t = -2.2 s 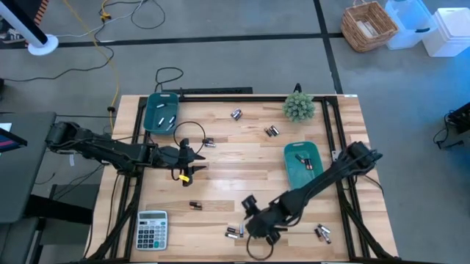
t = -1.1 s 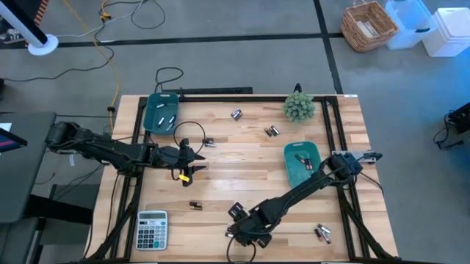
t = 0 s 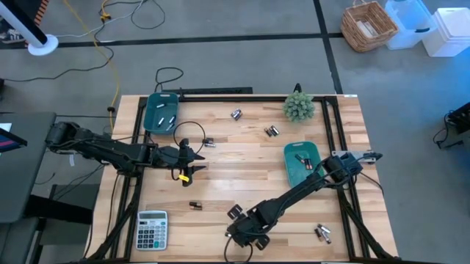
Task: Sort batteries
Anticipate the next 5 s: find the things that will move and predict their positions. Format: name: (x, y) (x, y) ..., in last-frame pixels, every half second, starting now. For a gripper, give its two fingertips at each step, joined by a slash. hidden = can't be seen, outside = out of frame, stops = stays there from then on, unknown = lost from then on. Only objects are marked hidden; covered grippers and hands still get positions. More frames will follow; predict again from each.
silver battery: hidden hidden hidden hidden hidden (202, 148) (189, 120) (177, 111) (169, 109) (167, 116) (167, 119)
black and copper battery: hidden (231, 227) (232, 223) (234, 217) (236, 210) (237, 203) (238, 197) (239, 191) (241, 184) (242, 178) (243, 172)
robot's left gripper: (206, 159)/(206, 167) (206, 159)/(206, 167) (206, 159)/(206, 167) (206, 159)/(207, 166) (207, 152)/(208, 160) (199, 144)/(201, 153) (185, 139)/(186, 148) (176, 134)/(178, 143) (163, 115)/(169, 120) stops
robot's right gripper: (245, 233)/(239, 226) (245, 229)/(243, 226) (248, 229)/(246, 227) (238, 215)/(237, 213) (214, 171)/(213, 168) (206, 148)/(205, 145) (192, 117)/(192, 114) (170, 108)/(170, 105) (172, 110)/(172, 108) (169, 118)/(169, 116) (169, 121)/(169, 118)

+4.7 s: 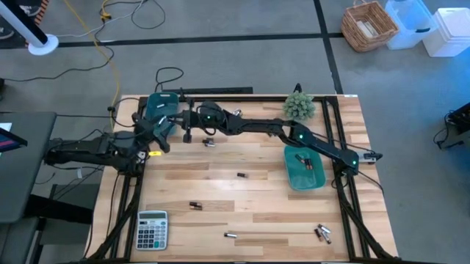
silver battery: (167, 118) (167, 119) (165, 120) (164, 120) (163, 120) (162, 119) (162, 114) (162, 108) hidden hidden hidden
black and copper battery: (242, 175) (244, 169) (245, 163) (246, 158) (246, 154) (247, 150) (248, 146) stops
robot's left gripper: (165, 115)/(174, 123) (159, 114)/(168, 122) (160, 113)/(168, 120) (162, 115)/(168, 120) (164, 117)/(166, 118) (163, 113)/(165, 114) (159, 110)/(161, 111) (161, 104)/(163, 105) (157, 100)/(160, 101) (156, 99)/(163, 101) (159, 99)/(166, 102)
robot's right gripper: (168, 120)/(169, 117) (169, 119)/(170, 116) (167, 119)/(167, 116) (165, 122)/(165, 120) (165, 122)/(165, 119) (165, 121)/(166, 116) (169, 119)/(173, 109) (170, 131)/(173, 120) (169, 139)/(172, 129) (174, 142)/(175, 132) (182, 127)/(185, 117)

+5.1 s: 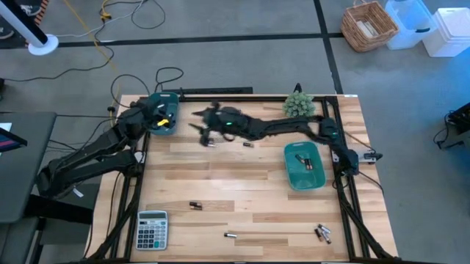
black and copper battery: (248, 144) (248, 144) (248, 144) (248, 144) (248, 144) (248, 144) (248, 144) (248, 144) (251, 145) (257, 154) (260, 162)
robot's left gripper: (161, 100)/(168, 103) (186, 115)/(191, 121) (205, 127)/(207, 134) (217, 137)/(218, 144) (242, 139)/(243, 146) (249, 141)/(250, 147) (247, 143)/(247, 147) (246, 144)/(247, 145) (249, 145)/(249, 147) (256, 150)/(256, 152) (256, 166)/(255, 167)
robot's right gripper: (189, 124)/(193, 113) (234, 125)/(238, 115) (249, 140)/(252, 130) (246, 142)/(250, 132) (262, 129)/(267, 119) (275, 127)/(281, 118) stops

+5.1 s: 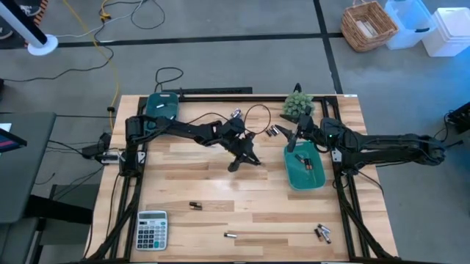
black and copper battery: (260, 164) (270, 161) (285, 163) (300, 165) (298, 174) (297, 182) stops
robot's left gripper: (258, 163)/(257, 165) (268, 161)/(267, 163) (290, 161)/(290, 163) (296, 164)/(296, 168) (294, 156)/(294, 165) (295, 154)/(295, 162) (278, 144)/(278, 149) (243, 139)/(244, 145) (231, 138)/(232, 143) stops
robot's right gripper: (275, 125)/(280, 115) (291, 113)/(296, 103) (309, 113)/(313, 103) (307, 115)/(312, 104) (303, 123)/(307, 112) (303, 137)/(305, 124) (300, 143)/(301, 130) (286, 161)/(286, 149) (298, 202)/(299, 190) (316, 232)/(320, 220) (321, 232)/(326, 221)

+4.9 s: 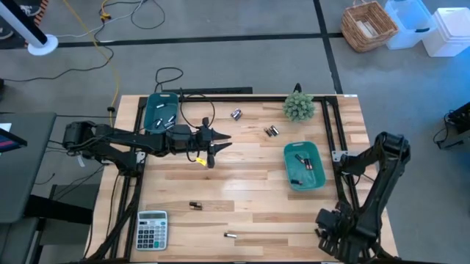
robot's right gripper: (322, 232)/(327, 222) (319, 236)/(324, 226) (318, 239)/(322, 228) (315, 240)/(320, 230) (315, 240)/(319, 230) (314, 239)/(319, 229) (314, 238)/(319, 228) (314, 237)/(318, 229) (315, 235)/(317, 232) stops

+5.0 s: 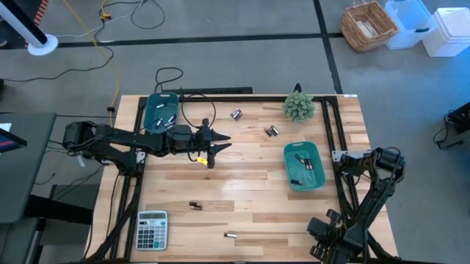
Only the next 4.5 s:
robot's left gripper: (231, 139)/(232, 144) (231, 139)/(232, 144) (231, 139)/(232, 144) (231, 139)/(232, 144) (231, 139)/(232, 144) (231, 140)/(232, 146) (231, 141)/(232, 146) (231, 143)/(232, 148) (226, 147)/(226, 152) (214, 153)/(214, 159)
robot's right gripper: (314, 234)/(315, 233) (314, 229)/(315, 228) (311, 216)/(311, 215) (303, 190)/(303, 189) (304, 165)/(306, 161) (305, 171)/(310, 161) (331, 202)/(336, 191) (325, 218)/(331, 208) (281, 221)/(282, 208) (245, 234)/(244, 222)

